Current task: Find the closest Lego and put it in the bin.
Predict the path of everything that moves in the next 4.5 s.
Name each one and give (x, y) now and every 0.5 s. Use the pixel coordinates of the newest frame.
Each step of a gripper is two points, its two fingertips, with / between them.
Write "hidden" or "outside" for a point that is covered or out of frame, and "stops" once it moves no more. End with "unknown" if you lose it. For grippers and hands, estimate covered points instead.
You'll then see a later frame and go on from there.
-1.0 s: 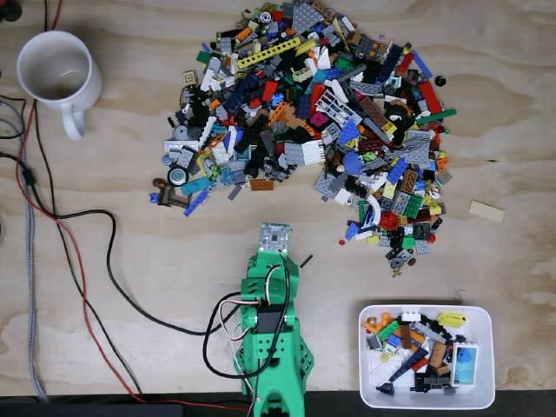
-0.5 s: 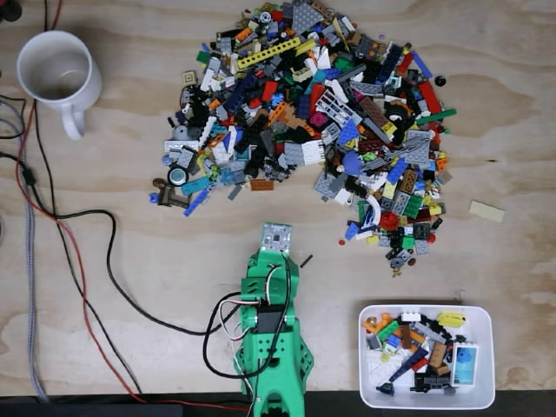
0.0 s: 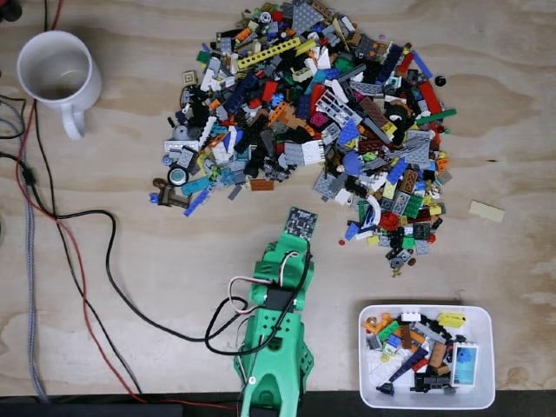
small white Lego piece: (344, 196) hidden hidden hidden hidden hidden hidden hidden (427, 356) (427, 356)
gripper: (288, 256)/(289, 254) (319, 231)/(327, 221) (336, 217)/(344, 209) (339, 213)/(346, 207) (339, 212)/(345, 207) (351, 213)/(357, 208) (433, 263)/(442, 261) (433, 349)/(445, 350) (411, 271)/(411, 271) (276, 269)/(276, 268)

